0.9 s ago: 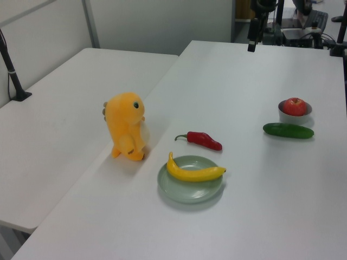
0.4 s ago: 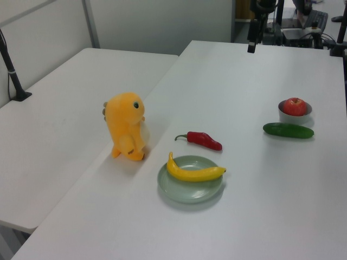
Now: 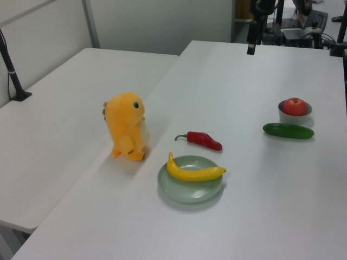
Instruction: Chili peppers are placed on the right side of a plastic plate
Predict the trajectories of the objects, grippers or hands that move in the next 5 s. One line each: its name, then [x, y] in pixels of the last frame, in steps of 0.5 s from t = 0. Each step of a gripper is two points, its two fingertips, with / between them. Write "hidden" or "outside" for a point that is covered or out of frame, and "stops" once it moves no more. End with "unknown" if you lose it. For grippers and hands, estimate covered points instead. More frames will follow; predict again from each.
red chili pepper: [203, 140] [203, 140] [203, 140] [203, 140] [203, 140] [203, 140] [204, 139] [207, 138] [214, 140] [215, 148] [215, 153]
gripper: [256, 46]/[250, 55] [246, 63]/[240, 73] [227, 82]/[220, 93] [214, 101]/[206, 112] [205, 120]/[195, 131] [203, 128]/[196, 138] [202, 132]/[198, 138] [206, 130]/[203, 136] [211, 134]/[209, 140] [212, 140]/[210, 147] [211, 138]/[208, 150]

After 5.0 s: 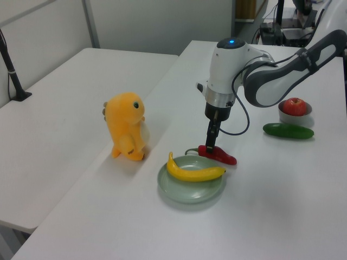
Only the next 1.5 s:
gripper: [211, 138]/[208, 150] [213, 132]/[209, 147] [232, 91]/[224, 104] [254, 53]/[243, 63]

